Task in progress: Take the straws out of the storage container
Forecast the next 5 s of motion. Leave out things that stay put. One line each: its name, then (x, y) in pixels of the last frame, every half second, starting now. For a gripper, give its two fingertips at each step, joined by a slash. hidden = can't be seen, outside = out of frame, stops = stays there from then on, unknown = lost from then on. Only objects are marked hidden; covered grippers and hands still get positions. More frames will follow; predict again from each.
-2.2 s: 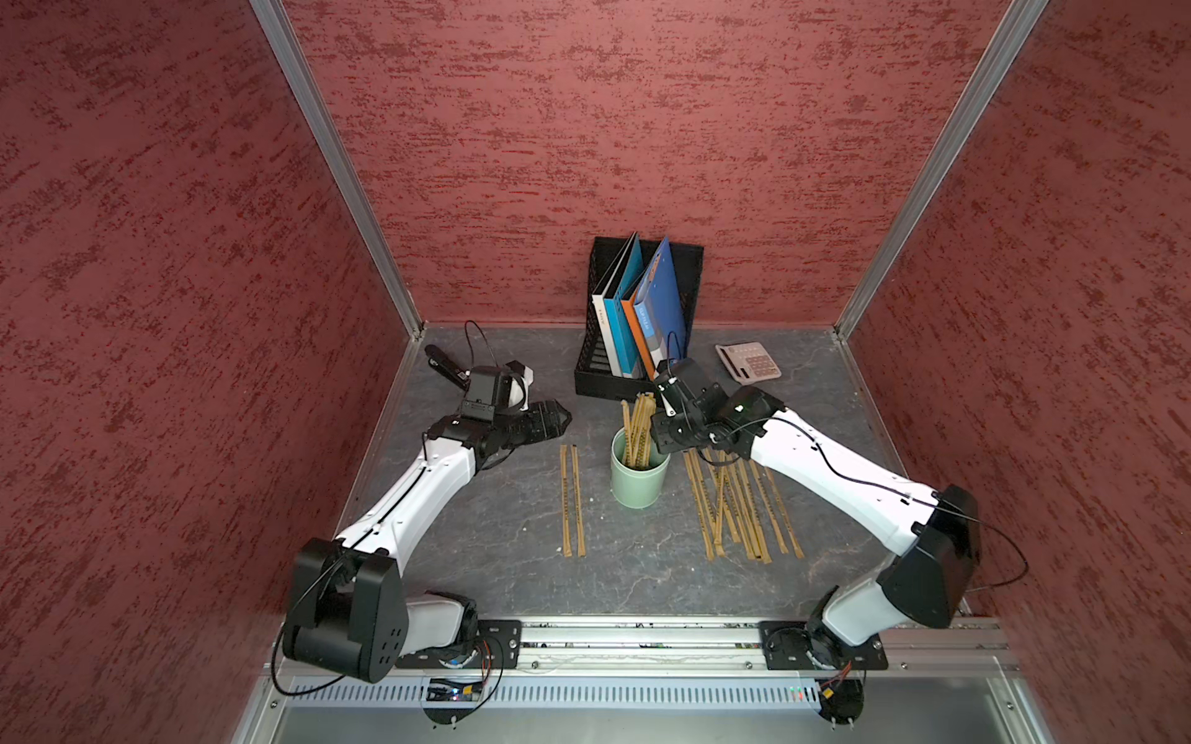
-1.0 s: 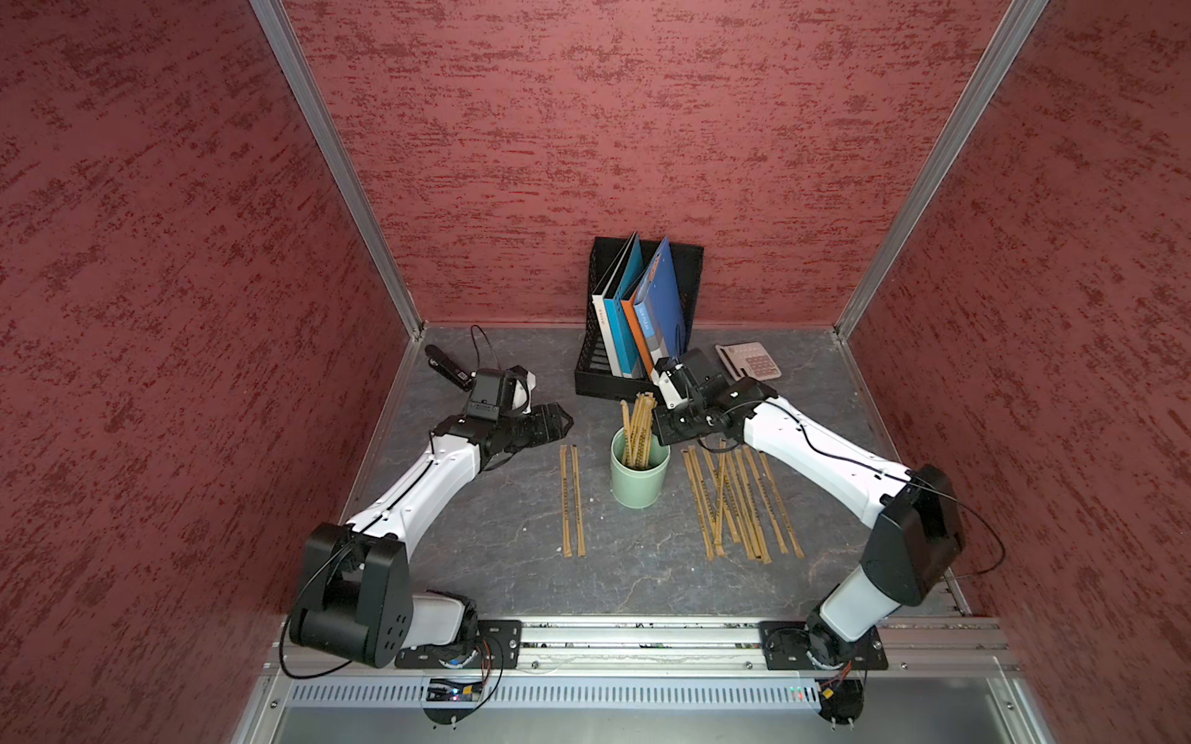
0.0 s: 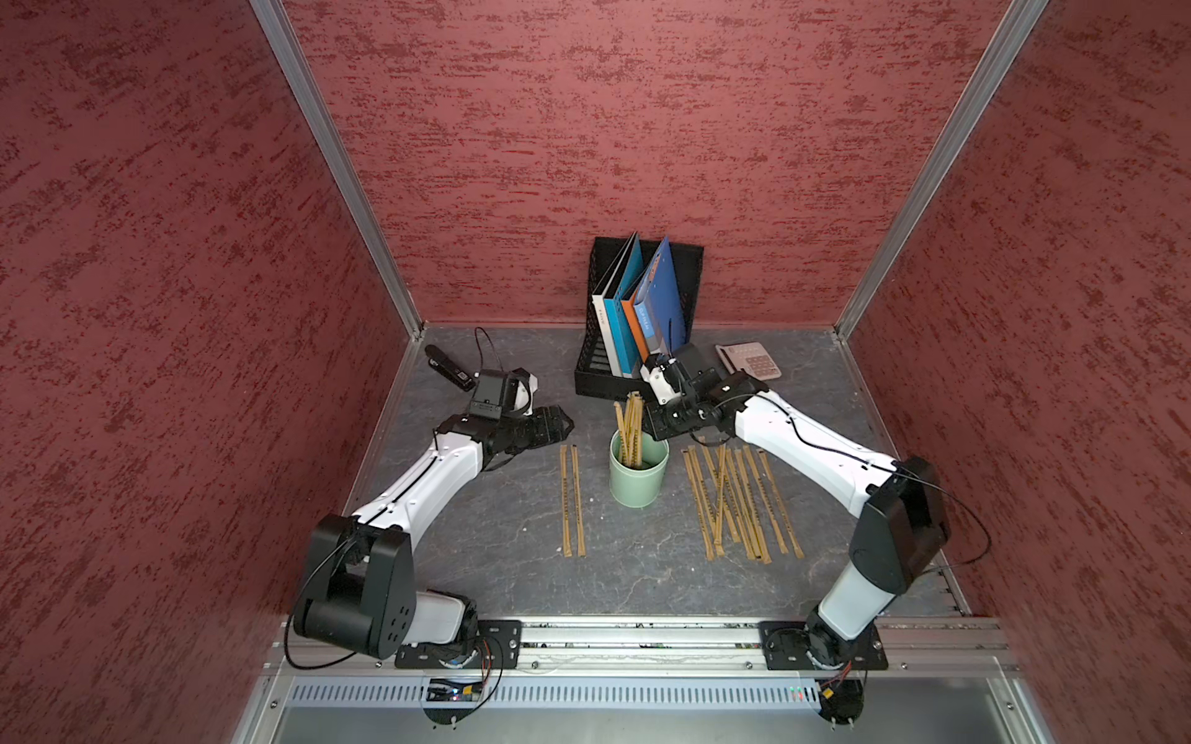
tan paper-wrapped straw: (638, 441) (638, 441) (638, 441) (638, 441) (637, 439) (659, 423) (692, 433) (724, 457) (741, 492) (739, 501) (739, 504)
right gripper: (642, 418)/(649, 433) (638, 417)/(644, 428) (637, 418)/(643, 427) (637, 418)/(642, 425) (640, 414)/(644, 421) (662, 400)/(665, 407) (691, 406)/(695, 411) (718, 425)/(724, 427) (732, 454)/(738, 454) (725, 459)/(732, 459) (716, 451)/(728, 453)

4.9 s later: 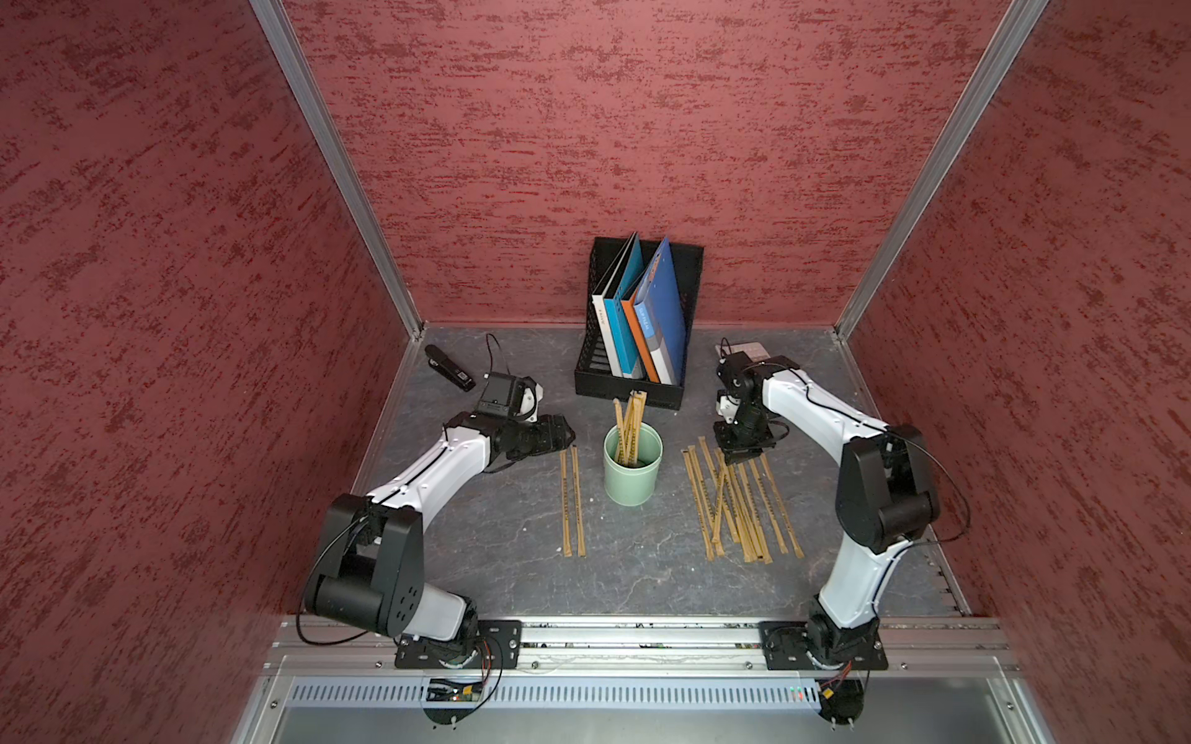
tan paper-wrapped straw: (631, 439) (631, 439) (629, 439) (629, 439) (629, 439) (627, 439) (627, 439) (630, 436) (647, 423) (665, 405) (681, 387)
right gripper: (722, 459)/(735, 459) (690, 417)/(698, 428) (636, 434)/(645, 448) (624, 435)/(632, 449) (623, 433)/(631, 446) (623, 433)/(629, 443) (623, 433)/(627, 439) (630, 429)/(633, 434) (649, 416)/(652, 421) (667, 395)/(671, 402) (683, 374)/(687, 381)

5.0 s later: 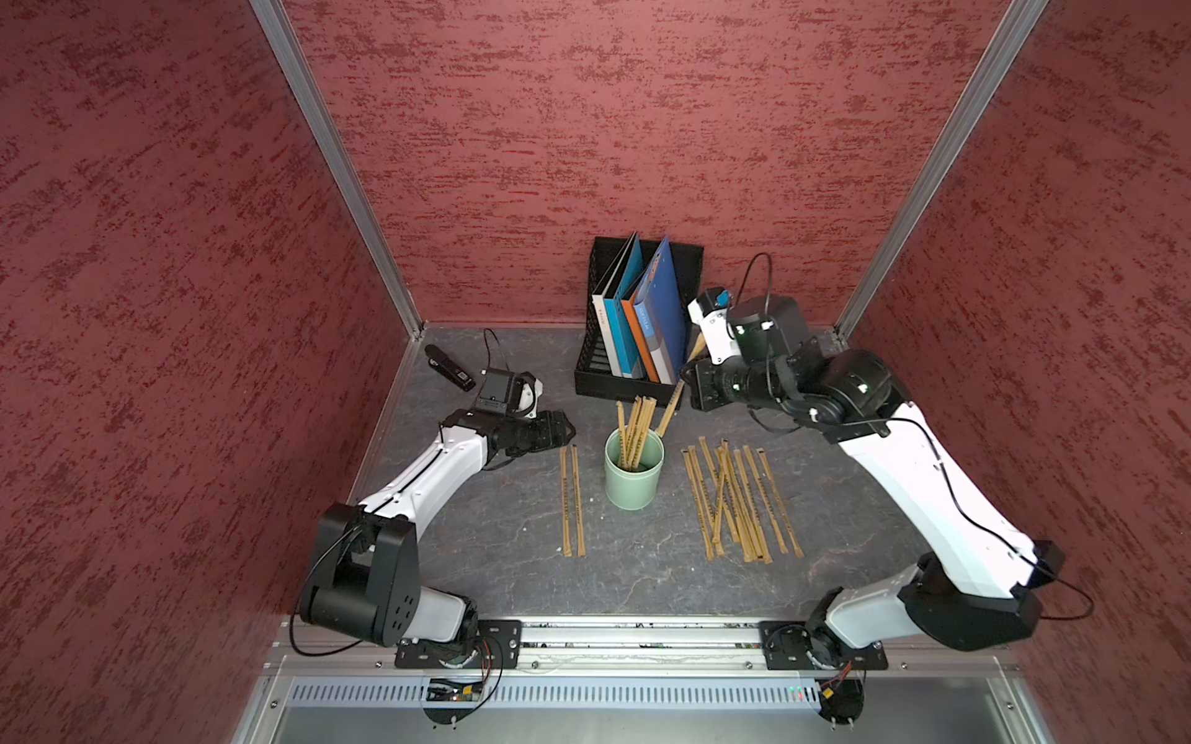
tan paper-wrapped straw: (681, 387) (711, 419) (731, 448) (733, 470) (732, 488) (728, 493) (725, 496) (724, 497) stops
right gripper: (683, 374)/(687, 381) (712, 399)/(717, 403) (729, 422)/(735, 423) (729, 439)/(735, 439) (727, 452)/(732, 452) (722, 458)/(728, 458) (719, 462)/(725, 462) (718, 463)/(725, 463) (716, 460)/(726, 460) (708, 451)/(720, 453) (673, 425)/(681, 438)

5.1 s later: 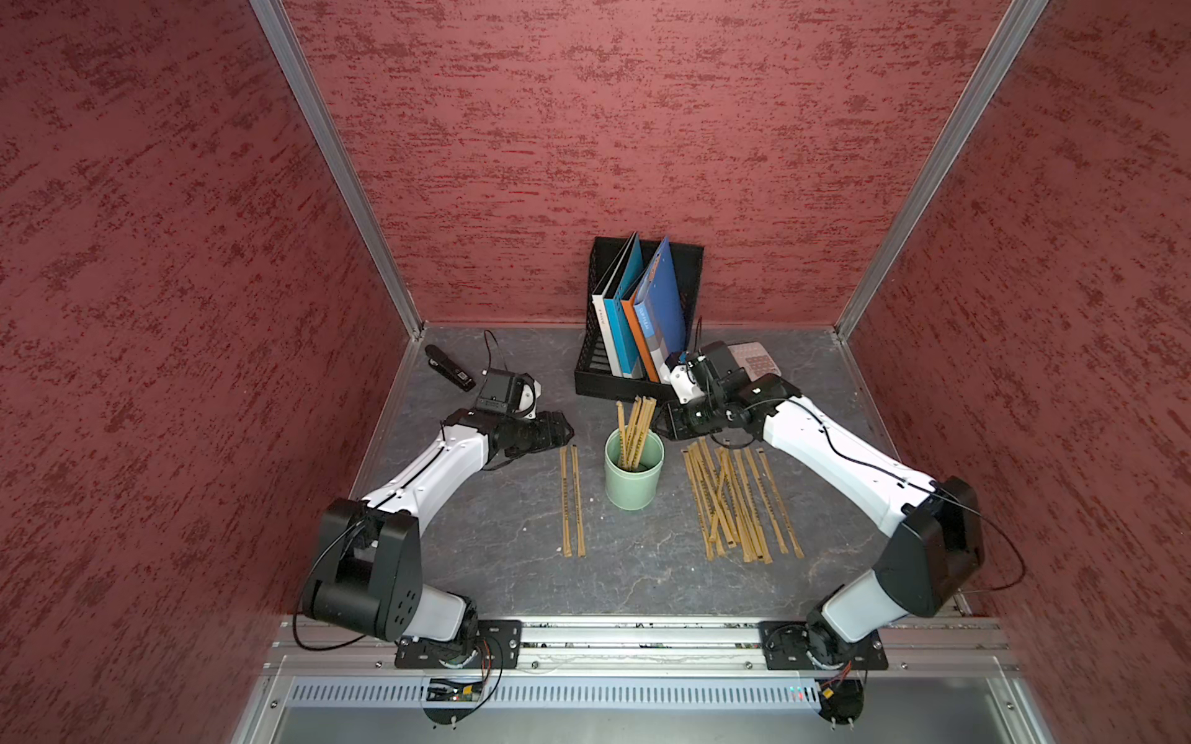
tan paper-wrapped straw: (638, 443) (638, 443) (638, 442) (639, 439) (648, 429) (674, 414) (704, 421) (714, 470) (702, 495) (689, 504) (684, 507)
right gripper: (666, 420)/(674, 435) (655, 416)/(662, 430) (645, 419)/(650, 429) (643, 417)/(647, 423) (652, 405)/(656, 411) (679, 390)/(683, 395) (708, 385)/(713, 390) (712, 425)/(717, 427) (695, 454)/(701, 454) (679, 458)/(685, 458) (674, 458)/(682, 458)

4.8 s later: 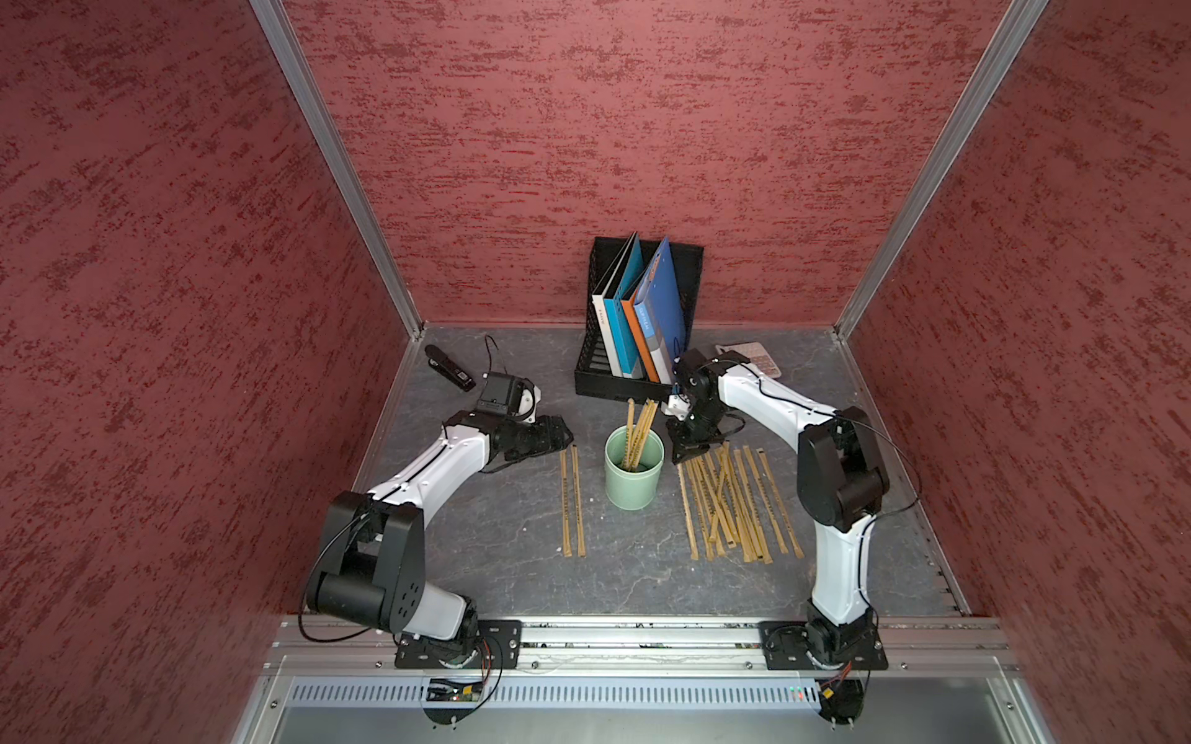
tan paper-wrapped straw: (638, 445) (638, 445) (638, 445) (638, 445) (638, 445) (638, 445) (640, 441) (654, 434) (671, 413) (696, 418) (709, 453)
right gripper: (674, 459)/(679, 459) (675, 456)/(685, 456) (673, 423)/(679, 432) (660, 416)/(667, 429) (648, 415)/(654, 427) (642, 416)/(646, 424) (644, 411)/(647, 417) (668, 399)/(672, 404) (687, 372)/(691, 378) (705, 375)/(710, 380) (709, 407)/(714, 410)

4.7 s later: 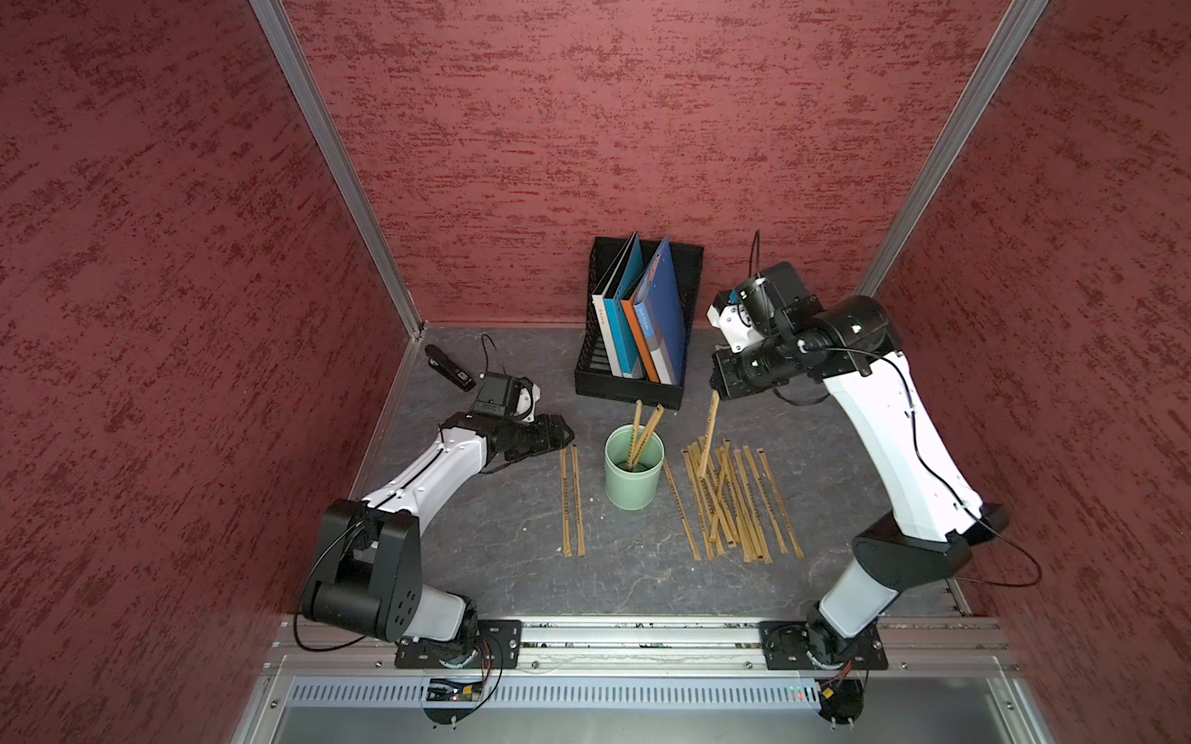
tan paper-wrapped straw: (709, 428) (709, 470) (702, 500) (692, 504) stops
right gripper: (713, 385)/(718, 389) (706, 422)/(711, 424) (692, 448)/(698, 448) (683, 452)/(689, 452) (679, 456)/(685, 456) (677, 437)/(687, 441) (664, 414)/(671, 424) (644, 415)/(651, 427) (643, 414)/(648, 424) (641, 413)/(645, 419) (648, 409)/(651, 415)

